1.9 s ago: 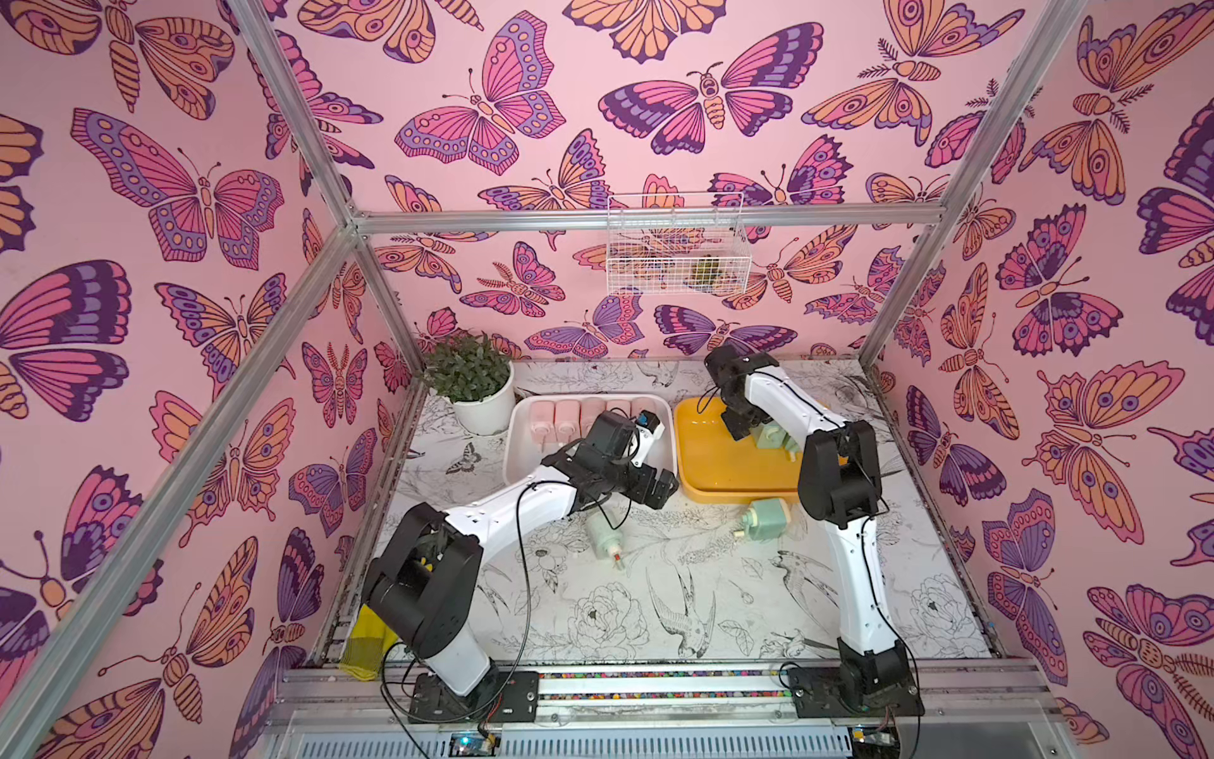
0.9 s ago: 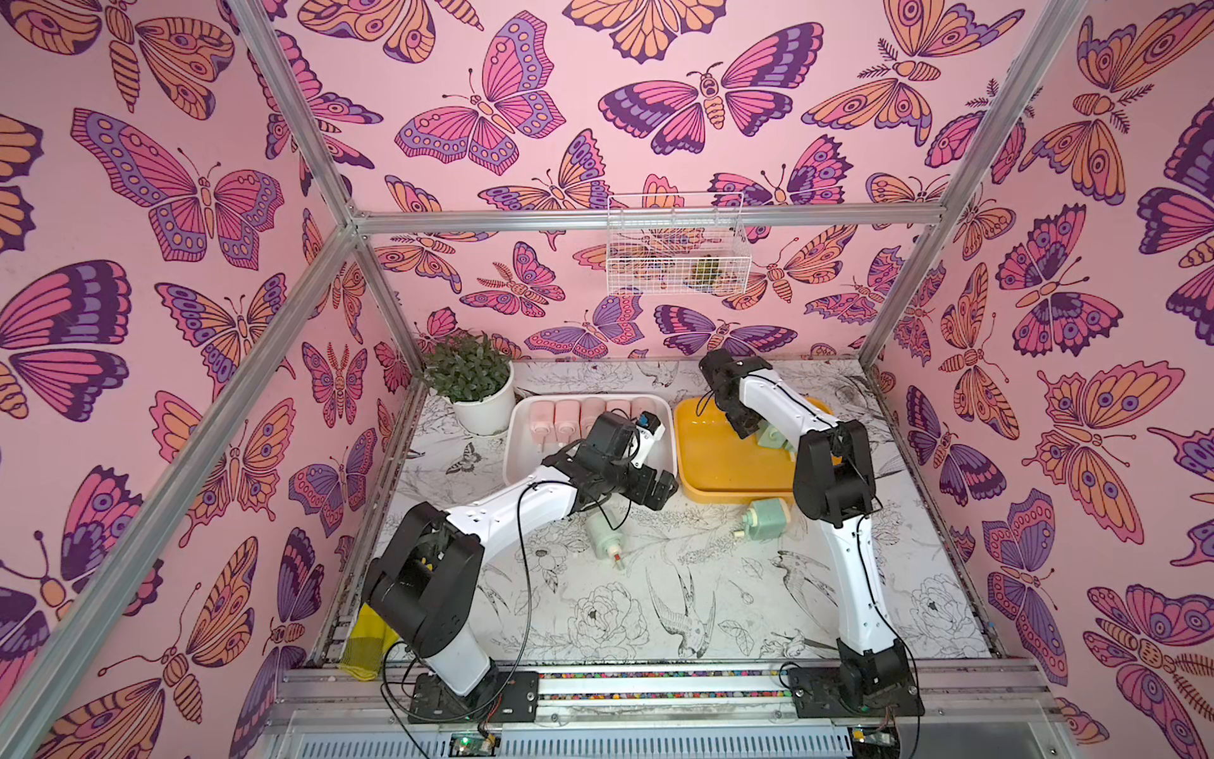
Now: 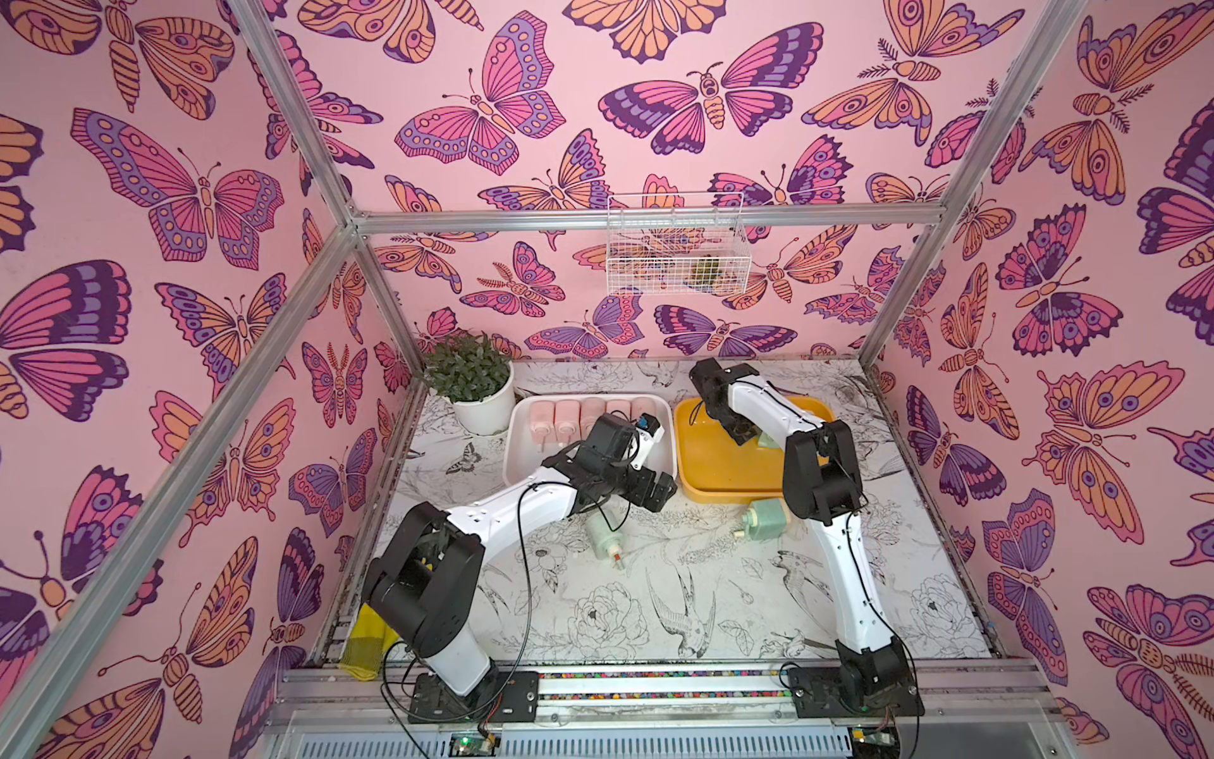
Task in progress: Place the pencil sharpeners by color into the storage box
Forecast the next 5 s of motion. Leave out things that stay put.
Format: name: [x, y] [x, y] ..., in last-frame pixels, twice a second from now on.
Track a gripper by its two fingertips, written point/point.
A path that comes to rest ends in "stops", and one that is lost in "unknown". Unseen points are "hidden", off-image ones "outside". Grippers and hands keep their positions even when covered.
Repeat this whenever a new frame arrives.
robot's right gripper: [755, 432]/[786, 404] [756, 433]/[784, 404] [755, 412]/[789, 392] [792, 435]/[793, 434] [794, 434]/[796, 433] [789, 444]/[791, 444] [818, 429]/[822, 429] [803, 436]/[806, 436] [791, 436]/[793, 436] [785, 427]/[788, 428] [794, 421]/[799, 422]

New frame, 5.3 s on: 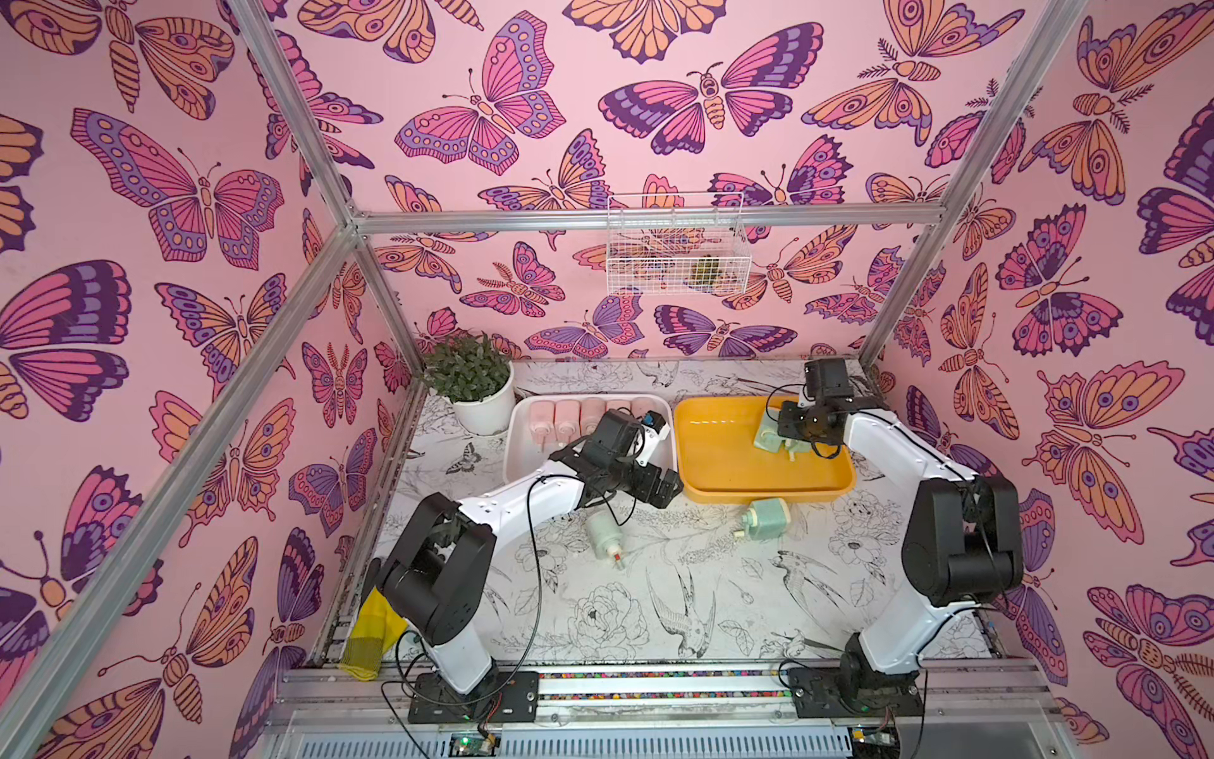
robot's left gripper: [645, 469]/[682, 488] [646, 470]/[683, 490] [646, 471]/[683, 490] [645, 471]/[683, 490] [644, 470]/[681, 489] [643, 471]/[681, 491] [643, 471]/[681, 491] [643, 471]/[681, 491] [668, 490]/[702, 523] [712, 501]/[742, 541] [682, 503]/[711, 546]
robot's right gripper: [786, 426]/[791, 427] [781, 457]/[785, 458] [773, 442]/[786, 445] [756, 403]/[800, 413] [741, 413]/[783, 404] [751, 425]/[789, 404] [757, 440]/[789, 413] [751, 426]/[791, 403] [788, 419]/[843, 424] [787, 449]/[834, 470] [759, 493]/[796, 531]

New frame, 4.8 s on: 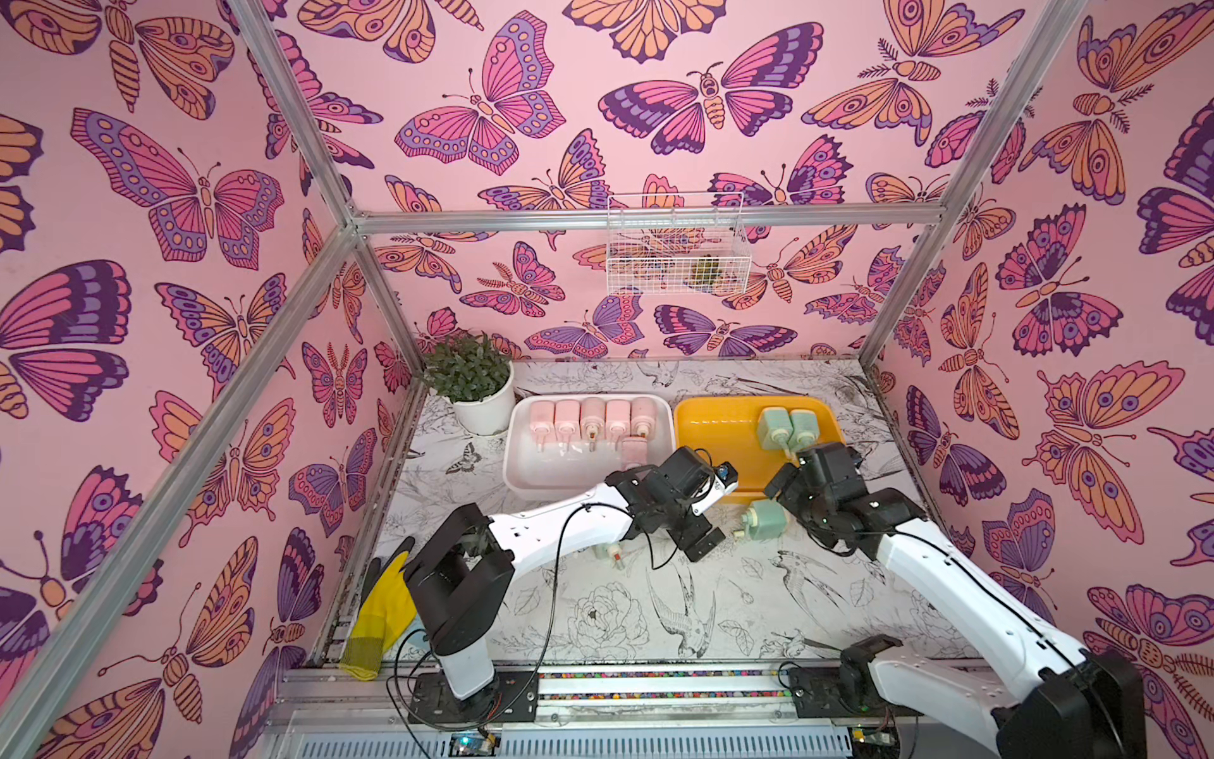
green pencil sharpener: [764, 518] [764, 518] [764, 521] [763, 525] [764, 532] [764, 533] [767, 532] [771, 527] [776, 517] [775, 491] [763, 443]
robot's right gripper: [771, 484]/[810, 519] [753, 491]/[789, 530] [760, 500]/[789, 539] [749, 510]/[781, 538] [743, 533]/[777, 538] [748, 523]/[786, 536] [753, 527]/[792, 533] [750, 525]/[782, 532] [757, 517]/[787, 523] [761, 483]/[791, 487] [735, 423]/[764, 422]

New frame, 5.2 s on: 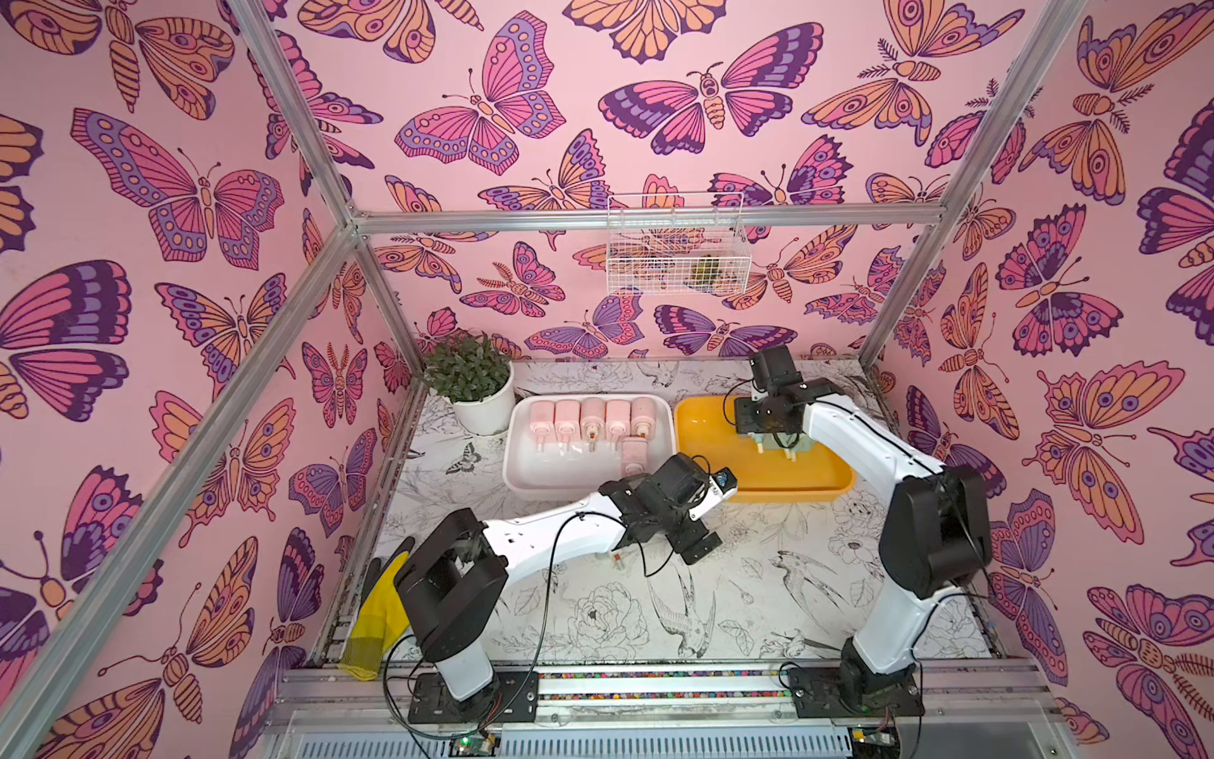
robot's left gripper: [687, 498]/[715, 542] [687, 485]/[721, 525] [684, 479]/[721, 517] [684, 479]/[720, 517] [684, 479]/[721, 516] [684, 479]/[720, 516] [681, 479]/[718, 517] [620, 481]/[670, 503] [560, 518]/[612, 508] [578, 533]/[625, 520] [583, 542]/[622, 530]
robot's right gripper: [737, 419]/[765, 418] [730, 411]/[756, 408] [730, 418]/[756, 415] [732, 423]/[758, 421] [731, 425]/[758, 424] [729, 424]/[760, 422] [718, 404]/[750, 401] [717, 400]/[763, 405] [737, 394]/[784, 403] [732, 411]/[778, 418] [732, 416]/[778, 423]

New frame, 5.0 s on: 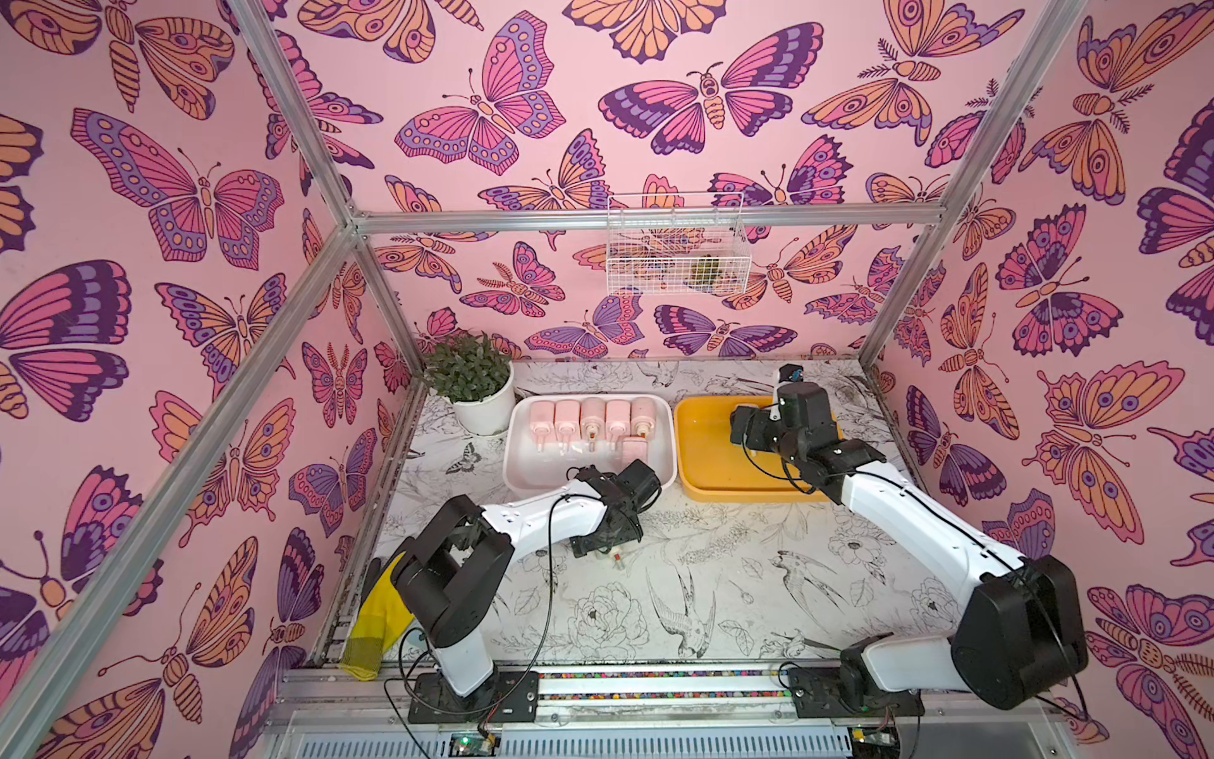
green pencil sharpener: [605, 537] [609, 537] [613, 537] [654, 502] [695, 467] [719, 435] [717, 427] stops
robot's left gripper: [583, 542]/[622, 530] [592, 541]/[620, 532] [597, 541]/[627, 536] [635, 504]/[666, 506] [685, 451]/[716, 458] [703, 429]/[732, 433] [705, 429]/[732, 428] stops
robot's right gripper: [732, 416]/[778, 423] [731, 418]/[777, 425] [736, 420]/[782, 429] [747, 425]/[794, 434] [762, 438]/[809, 451] [781, 449]/[827, 465] [780, 456]/[826, 473] [777, 454]/[823, 470] [776, 456]/[822, 472] [776, 459]/[822, 475] [754, 456]/[797, 461]

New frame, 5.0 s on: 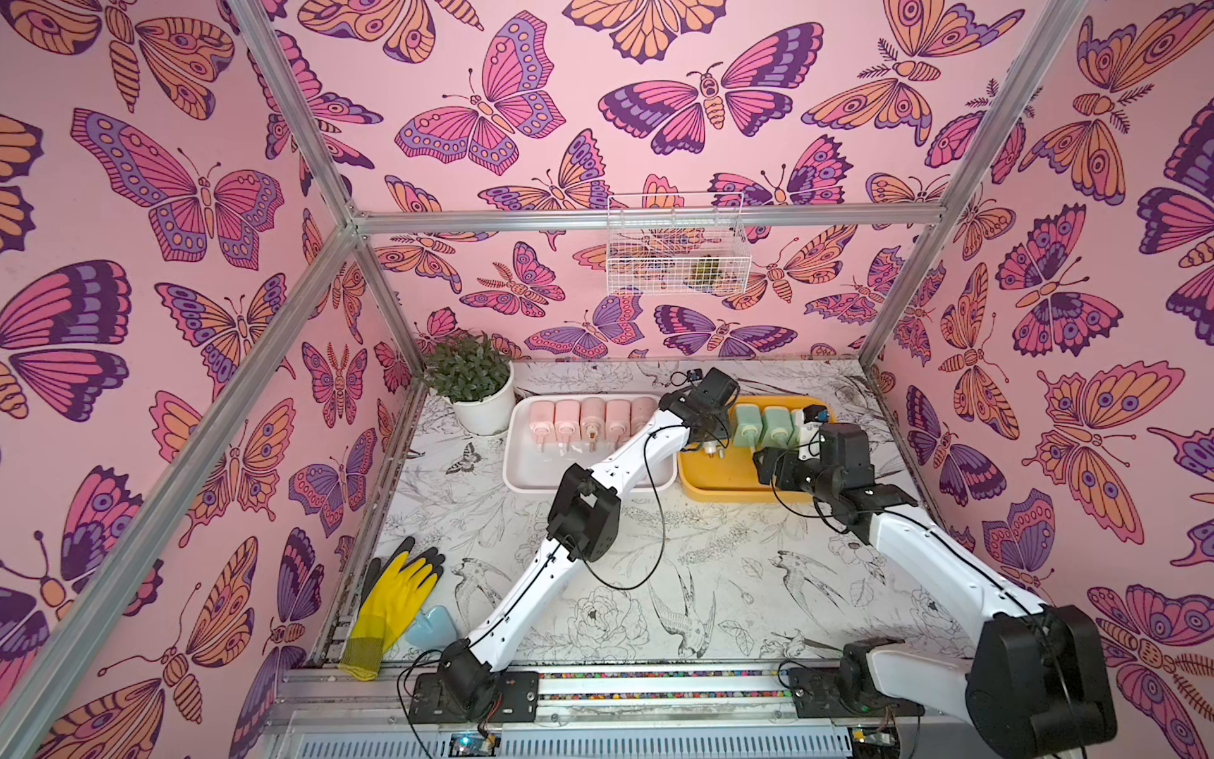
robot's left gripper: [698, 430]/[724, 426] [700, 417]/[726, 409] [704, 417]/[729, 406] [703, 419]/[728, 406] [699, 421]/[723, 407] [696, 423]/[720, 409] [695, 421]/[736, 400] [657, 386]/[705, 378] [590, 429]/[637, 424] [599, 445]/[644, 449] [595, 445]/[640, 452]
robot's right gripper: [754, 456]/[797, 461] [722, 458]/[755, 434] [702, 447]/[735, 420] [698, 437]/[728, 413] [696, 432]/[719, 413] [695, 434]/[716, 416] [700, 442]/[723, 427] [710, 429]/[736, 423] stops

